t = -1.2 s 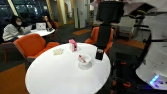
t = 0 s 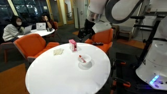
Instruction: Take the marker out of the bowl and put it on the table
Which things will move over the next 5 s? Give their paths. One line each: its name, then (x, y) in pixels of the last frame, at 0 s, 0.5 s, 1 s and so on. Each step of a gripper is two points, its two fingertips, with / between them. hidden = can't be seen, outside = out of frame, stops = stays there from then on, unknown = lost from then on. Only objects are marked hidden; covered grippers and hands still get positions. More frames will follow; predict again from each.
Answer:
red and white marker: (82, 59) (82, 59) (82, 59) (82, 59) (82, 59) (83, 59) (83, 59) (84, 58) (88, 53) (95, 51) (97, 52)
gripper: (89, 39)/(80, 42) (91, 40)/(84, 44) (88, 44)/(83, 48) (86, 52)/(81, 57) (84, 56)/(79, 60) (85, 57)/(80, 60) (83, 58)/(82, 59) (83, 57)/(82, 57) (88, 52)/(87, 53) (95, 47)/(94, 48) (97, 51)/(96, 52)

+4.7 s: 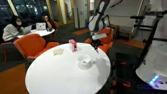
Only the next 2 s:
red and white marker: (97, 51) (97, 54) (94, 55) (92, 56) (92, 56)
gripper: (97, 49)/(95, 49) (98, 52)/(96, 52) (95, 54)/(93, 54) (92, 49)/(88, 50) (92, 43)/(85, 44)

